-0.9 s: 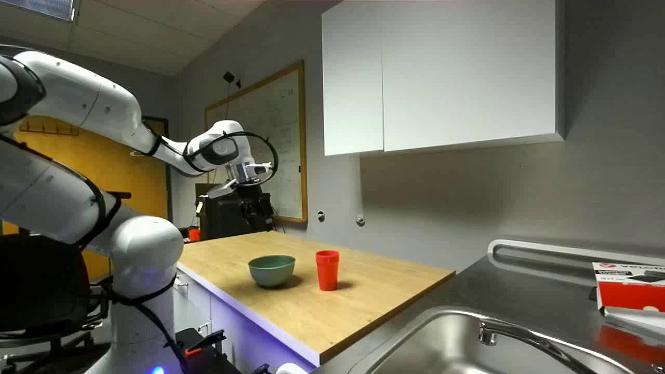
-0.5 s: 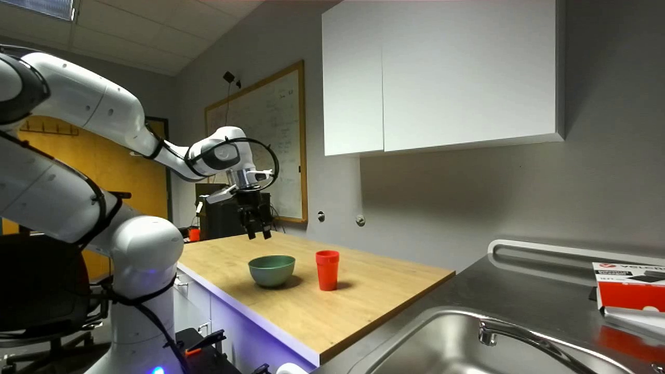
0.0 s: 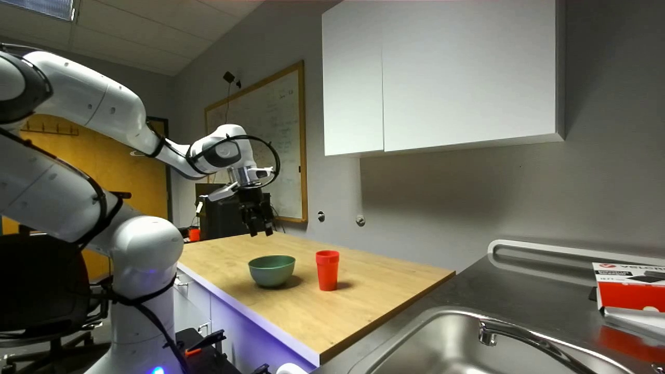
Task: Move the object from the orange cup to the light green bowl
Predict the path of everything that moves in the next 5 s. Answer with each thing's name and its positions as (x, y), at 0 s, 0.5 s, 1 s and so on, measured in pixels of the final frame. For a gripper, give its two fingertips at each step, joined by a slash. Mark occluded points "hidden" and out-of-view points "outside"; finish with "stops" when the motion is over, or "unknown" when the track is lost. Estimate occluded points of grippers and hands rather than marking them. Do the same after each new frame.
orange cup: (327, 270) (327, 270) (327, 270) (327, 270) (327, 270) (328, 270) (332, 270) (334, 267) (325, 259) (307, 252) (292, 238)
gripper: (270, 234)/(255, 235) (289, 227)/(274, 229) (318, 228)/(302, 228) (342, 234)/(324, 232) (350, 247)/(330, 242) (352, 268)/(332, 261) (350, 273)/(340, 269) (343, 263)/(342, 263) (334, 252)/(333, 252) (314, 245)/(313, 246) (296, 227)/(295, 228)

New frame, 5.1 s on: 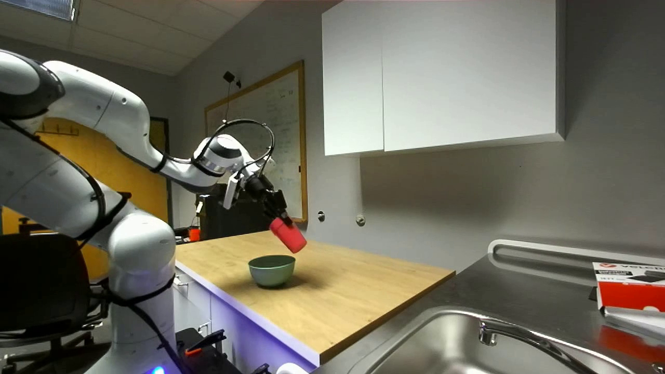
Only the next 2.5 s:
orange cup: (288, 234) (276, 227) (271, 220) (270, 212) (270, 205) (272, 202)
gripper: (291, 223)/(290, 224) (274, 215)/(274, 217) (268, 207)/(268, 209) (264, 200)/(264, 202) (263, 193)/(264, 194) (265, 191)/(266, 193)

